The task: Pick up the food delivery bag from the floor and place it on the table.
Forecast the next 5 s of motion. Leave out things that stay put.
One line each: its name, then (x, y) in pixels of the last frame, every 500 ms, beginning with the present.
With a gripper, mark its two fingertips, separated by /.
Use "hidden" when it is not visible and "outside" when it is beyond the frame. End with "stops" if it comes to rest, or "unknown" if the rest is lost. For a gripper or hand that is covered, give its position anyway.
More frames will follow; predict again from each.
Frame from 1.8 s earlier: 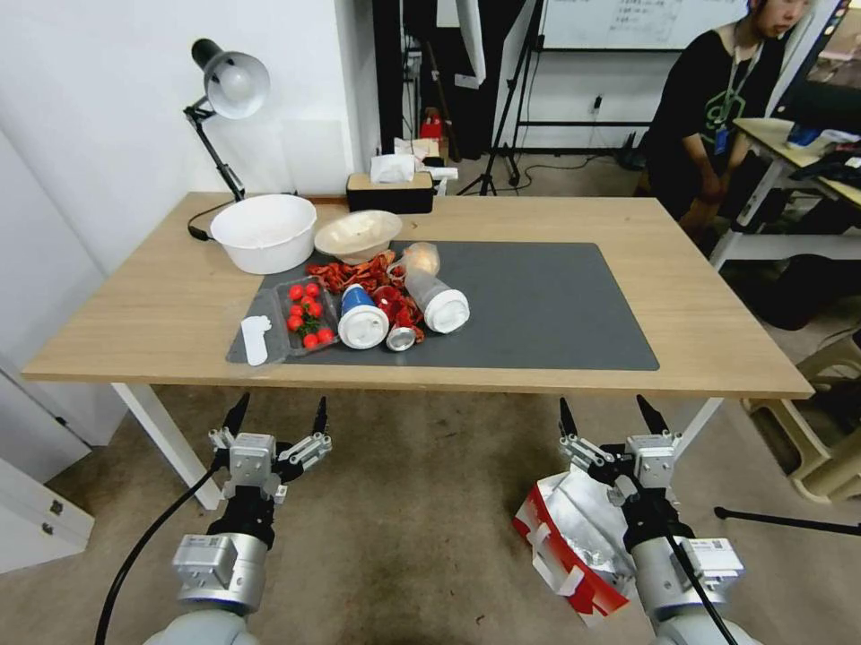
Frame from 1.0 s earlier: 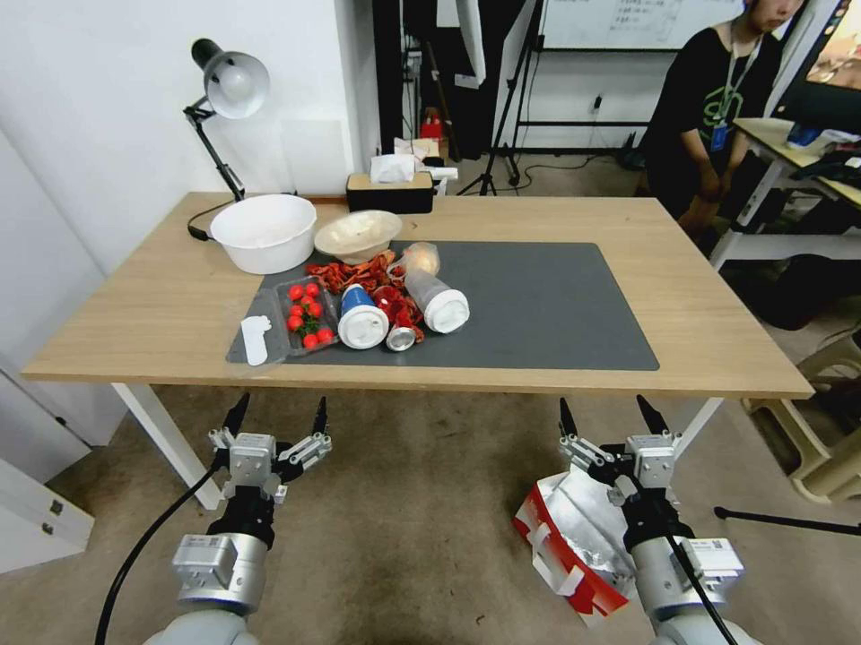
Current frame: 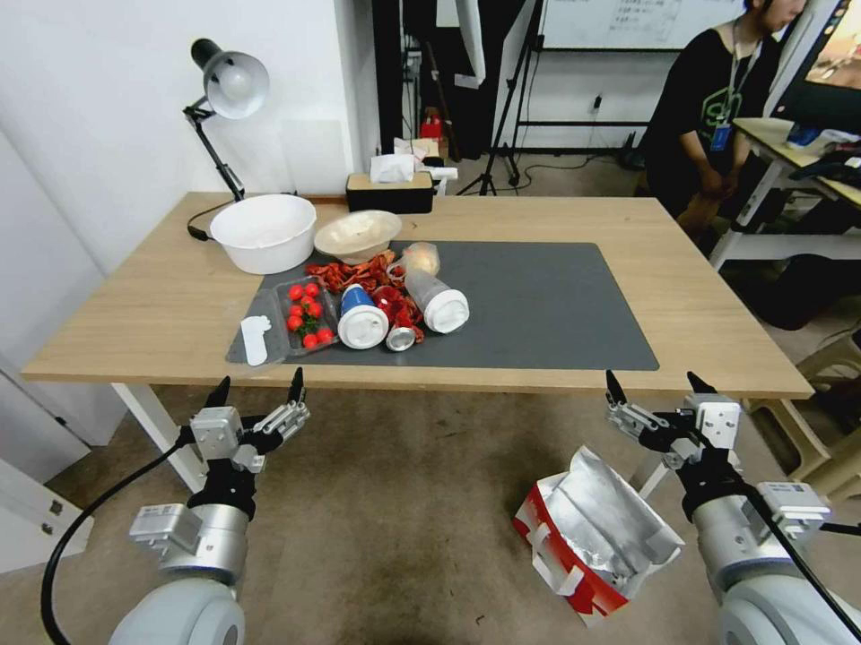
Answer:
red and white delivery bag: (595, 536) (595, 536) (595, 536) (596, 533) (598, 530) (600, 528) (603, 525) (606, 522) (610, 518) (615, 515) (620, 511)
robot's left gripper: (232, 376)/(301, 366) (234, 381)/(303, 373) (237, 384)/(305, 377) (242, 387)/(308, 380) (241, 386)/(308, 379) (238, 384)/(306, 378) (235, 385)/(303, 379) (234, 386)/(302, 380) (235, 388)/(303, 382) stops
robot's right gripper: (689, 375)/(611, 372) (685, 374)/(607, 375) (683, 376)/(605, 376) (670, 380)/(595, 381) (665, 382)/(590, 384) (662, 381)/(588, 383) (665, 382)/(591, 383) stops

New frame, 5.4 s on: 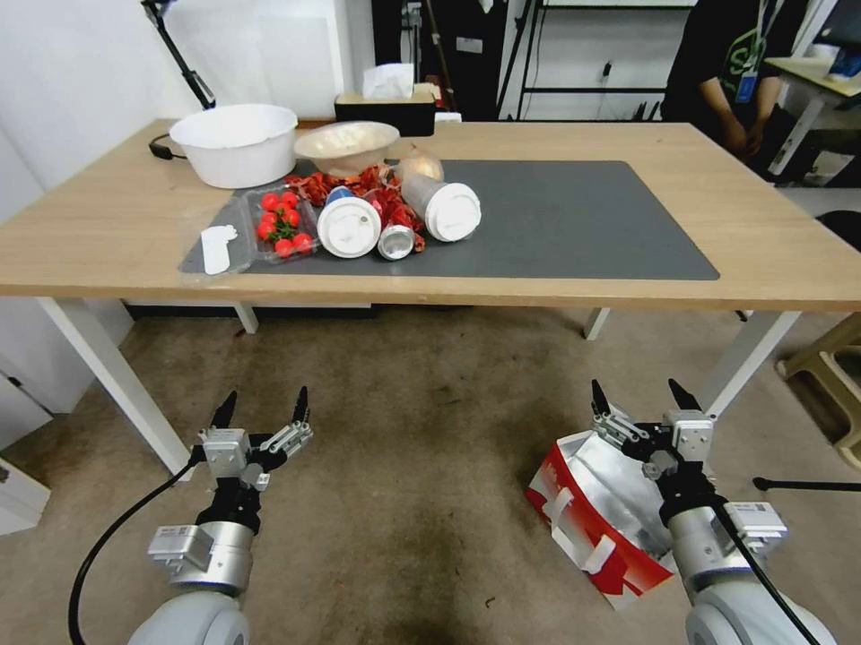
red and white delivery bag: (623, 508) (627, 504) (631, 500) (635, 496) (640, 491) (645, 487) (649, 483) (652, 479) stops
robot's right gripper: (670, 382)/(596, 382) (668, 382)/(595, 383) (666, 381)/(593, 382) (665, 382)/(593, 383) (668, 381)/(595, 382) (667, 379)/(594, 381) (667, 380)/(595, 382) (666, 380)/(594, 382) (665, 380)/(593, 382) (673, 373)/(603, 382) (712, 355)/(656, 380)

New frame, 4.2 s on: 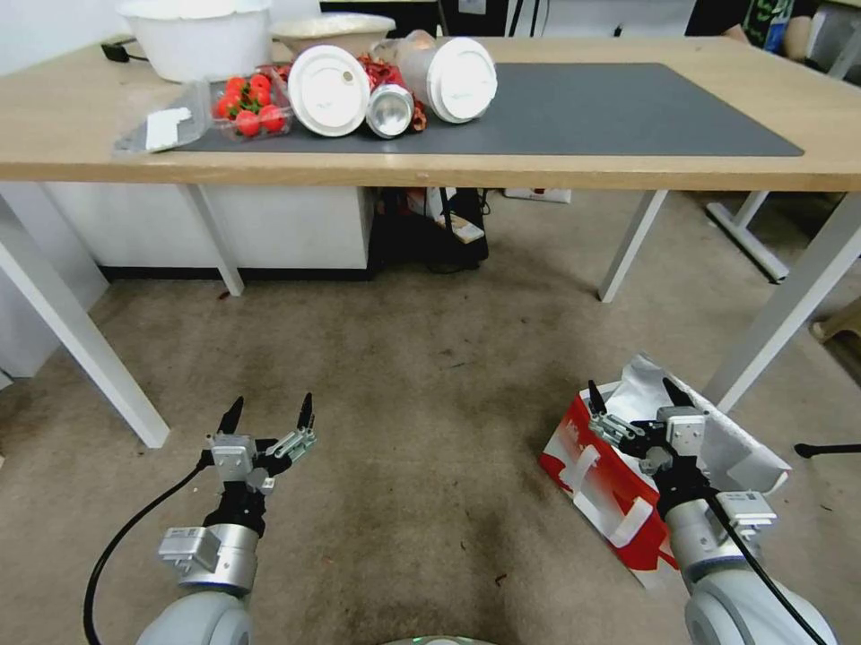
red and white delivery bag: (657, 473) (657, 474) (657, 474) (657, 474) (657, 474) (657, 474) (650, 468) (639, 458) (593, 466) (561, 478) (582, 500)
robot's right gripper: (663, 381)/(592, 383) (691, 367)/(625, 383) (721, 359)/(667, 384) (728, 370)/(677, 392) (693, 375)/(648, 396) (672, 392)/(649, 403) (663, 398)/(661, 399) (641, 379)/(641, 379) (596, 344)/(596, 344) (552, 347)/(552, 347) (552, 362)/(552, 362)

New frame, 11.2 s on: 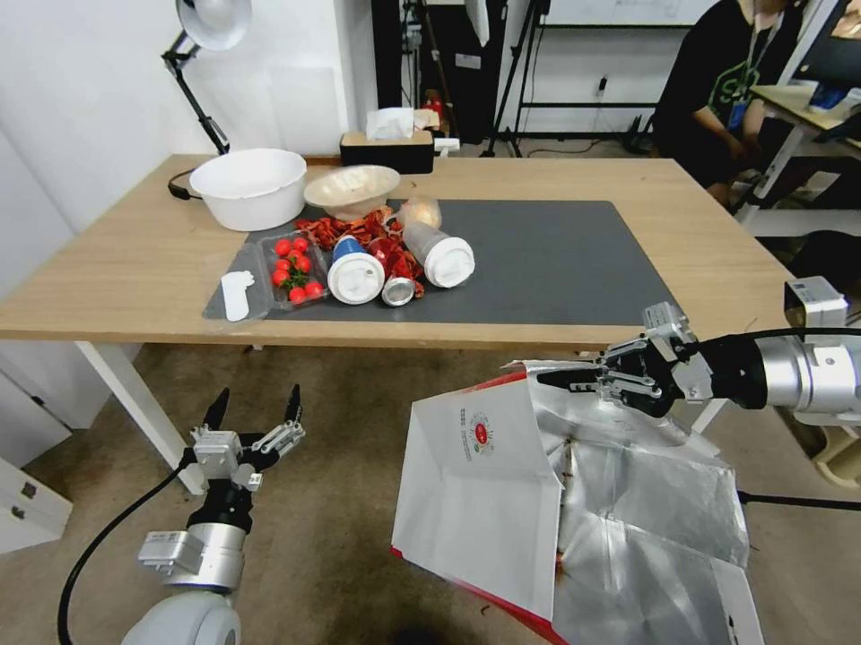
red and white delivery bag: (572, 516) (572, 516) (572, 516) (572, 516) (571, 517) (570, 519) (568, 518) (552, 471) (549, 341) (578, 248) (602, 238)
robot's right gripper: (543, 379)/(543, 380) (543, 381)/(543, 381) (544, 379)/(544, 379) (544, 380)/(544, 380) (544, 381)/(544, 381) (543, 383)/(543, 383) (543, 383)/(543, 384) (540, 382)/(540, 382) (573, 192)/(573, 192) (650, 112)/(650, 113) (676, 147)/(675, 147)

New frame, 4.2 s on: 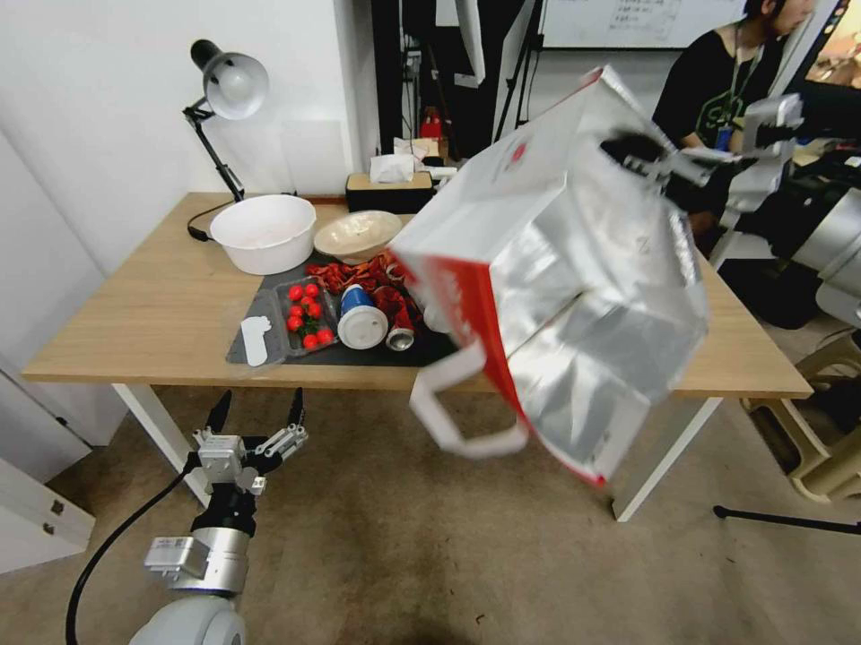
red and white delivery bag: (554, 274) (593, 231) (608, 242) (614, 242) (619, 240) (609, 231) (593, 229) stops
robot's left gripper: (234, 391)/(302, 389) (236, 392)/(304, 390) (239, 395)/(305, 392) (241, 396)/(307, 394) (244, 396)/(310, 395) (251, 397)/(317, 397) (252, 397)/(318, 397) (247, 397)/(313, 397) stops
robot's right gripper: (609, 145)/(609, 145) (669, 118)/(669, 118) (680, 171)/(679, 171) (700, 193)/(700, 193) (711, 191)/(710, 191) (752, 173)/(717, 162) (719, 167)/(660, 163) (638, 246)/(576, 269) (670, 327)/(595, 342) (676, 390)/(603, 394) (675, 397)/(602, 400)

